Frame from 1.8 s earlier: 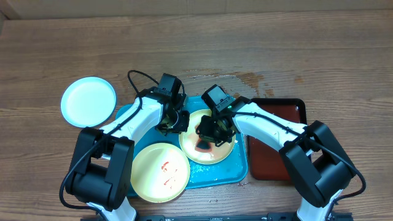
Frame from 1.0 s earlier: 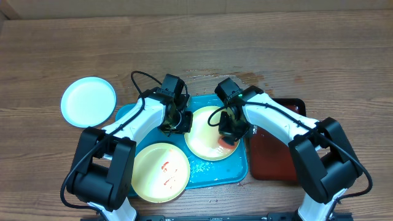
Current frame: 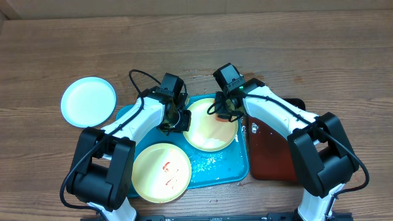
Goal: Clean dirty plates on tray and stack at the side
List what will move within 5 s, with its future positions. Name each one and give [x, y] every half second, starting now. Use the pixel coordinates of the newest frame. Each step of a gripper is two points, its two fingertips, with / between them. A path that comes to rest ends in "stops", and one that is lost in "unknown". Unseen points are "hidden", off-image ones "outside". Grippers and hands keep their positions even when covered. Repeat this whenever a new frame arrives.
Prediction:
yellow plate: [211, 125] [210, 129] [209, 132] [209, 132] [209, 132] [209, 132] [209, 133] [208, 133] [210, 124] [227, 120] [248, 117]
red and dark green sponge: [225, 114] [222, 124] [231, 126] [253, 118] [267, 118] [269, 129] [271, 141] stops
robot's left gripper: [183, 129]/[184, 129] [183, 129]/[184, 129] [183, 130]/[183, 130] [182, 130]/[183, 130] [182, 130]/[182, 130] [182, 130]/[182, 130] [182, 131]/[182, 131] [181, 131]/[181, 131] [182, 120]/[182, 120] [201, 109]/[201, 109] [226, 90]/[226, 90]
robot's right gripper: [226, 110]/[226, 110] [233, 124]/[233, 124] [208, 129]/[208, 129] [241, 108]/[241, 108] [281, 117]/[281, 117] [276, 141]/[276, 141] [265, 137]/[287, 144] [270, 81]/[294, 90] [305, 69]/[320, 78] [327, 69]/[342, 81] [327, 65]/[342, 77]

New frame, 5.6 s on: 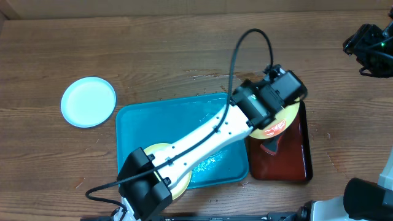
yellow plate: [273, 114] [277, 110] [282, 105] [280, 106] [277, 108] [274, 110] [209, 65] [152, 81] [100, 100] [81, 109] [84, 105]
robot's left gripper: [251, 94]/[251, 94] [269, 90]/[269, 90] [283, 90]/[284, 90] [279, 91]/[279, 91] [278, 92]/[278, 92] [261, 92]/[262, 92] [173, 58]/[173, 58] [124, 95]/[124, 95] [84, 123]/[84, 122] [64, 131]/[64, 131] [69, 133]/[73, 126]
robot's right gripper: [344, 46]/[361, 59] [354, 44]/[369, 58] [351, 44]/[364, 58] [351, 45]/[363, 59] [351, 46]/[363, 59] [349, 49]/[361, 63] [346, 56]/[359, 70] [345, 58]/[358, 72] [344, 59]/[357, 73] [344, 62]/[356, 76] [342, 65]/[355, 79]

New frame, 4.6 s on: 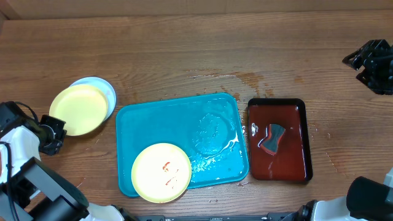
yellow plate: [79, 110] [86, 104] [88, 101] stops
yellow plate: [161, 173] [161, 173] [161, 173] [161, 173] [161, 173] [161, 173] [161, 173] [169, 166] [171, 165] [179, 163] [183, 158]
robot's left gripper: [65, 133]/[65, 133] [72, 130]/[77, 120] [77, 118]/[85, 107] [129, 109]/[145, 106] [143, 122]/[159, 123] [136, 144]/[154, 143] [134, 158]/[154, 156] [143, 156]/[145, 156] [142, 167]/[160, 163] [155, 183]/[162, 178] [160, 179]/[160, 179]
robot's right gripper: [343, 62]/[356, 76] [342, 65]/[355, 79] [341, 67]/[355, 81] [341, 65]/[356, 80] [340, 66]/[356, 82] [340, 67]/[356, 82] stops

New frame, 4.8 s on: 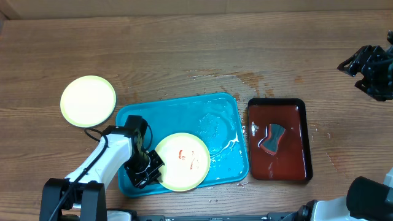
yellow plate: [181, 162] [186, 151] [186, 146] [183, 145] [180, 144] [180, 144] [180, 144] [181, 144] [177, 140] [178, 139] [191, 144]
red and dark green sponge: [273, 139] [273, 139] [273, 139] [273, 139] [273, 139] [273, 139] [272, 136] [274, 130] [278, 148] [277, 121] [219, 125]
robot's left gripper: [160, 182]/[160, 182] [163, 162]/[163, 161] [157, 146]/[157, 146] [152, 145]/[152, 145] [152, 145]/[152, 145] [152, 145]/[152, 145] [153, 145]/[153, 145] [153, 145]/[153, 145] [151, 148]/[151, 148] [151, 148]/[151, 148] [164, 148]/[164, 148]
robot's right gripper: [338, 69]/[355, 84] [336, 70]/[351, 83] [313, 75]/[326, 83] [293, 106]/[304, 112] [271, 140]/[285, 149] [266, 136]/[276, 143] [270, 145]/[270, 145] [273, 134]/[273, 134] [277, 153]/[278, 153] [277, 123]/[277, 124] [218, 129]/[218, 129]

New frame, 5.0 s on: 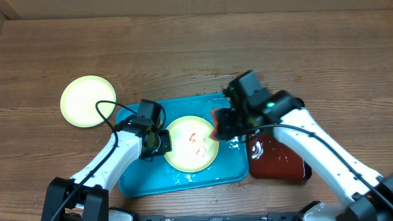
red and dark green sponge: [219, 125] [216, 134] [212, 143] [208, 138] [192, 131] [181, 129] [191, 130] [199, 135] [196, 142] [194, 149] [194, 154]
robot's right gripper: [218, 129]/[218, 129] [188, 148]/[188, 148] [210, 154]/[210, 154] [210, 141]/[210, 141] [193, 133]/[193, 133] [177, 135]/[177, 135] [188, 136]/[188, 136] [218, 139]/[218, 139] [213, 148]/[213, 148] [191, 155]/[191, 155] [195, 160]/[195, 160]

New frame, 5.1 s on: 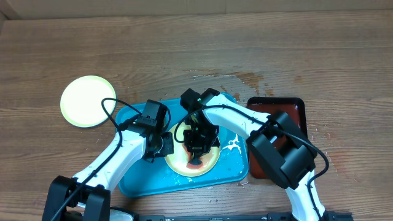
yellow plate: [192, 148] [195, 147] [195, 140] [195, 134] [195, 144] [195, 146] [195, 146] [195, 146] [196, 145] [196, 143] [197, 139]
red and dark green sponge: [195, 155] [206, 155] [209, 144] [212, 128] [216, 118] [235, 114] [259, 116] [275, 121] [275, 125] [276, 130] [276, 131]
robot's left gripper: [164, 150]/[164, 150] [166, 150]/[166, 150] [167, 150]/[168, 150] [168, 147]/[168, 147] [166, 148]/[166, 148] [165, 148]/[165, 148] [165, 148]/[165, 148] [165, 149]/[165, 149] [166, 149]/[166, 149] [166, 149]/[166, 149] [167, 137]/[173, 137]
robot's right gripper: [195, 160]/[195, 160] [208, 160]/[208, 160] [212, 146]/[212, 146] [217, 127]/[217, 127] [218, 118]/[218, 118] [237, 118]/[237, 118] [282, 104]/[282, 104] [278, 126]/[278, 126] [269, 134]/[286, 139] [277, 97]/[298, 103] [268, 47]/[301, 59]

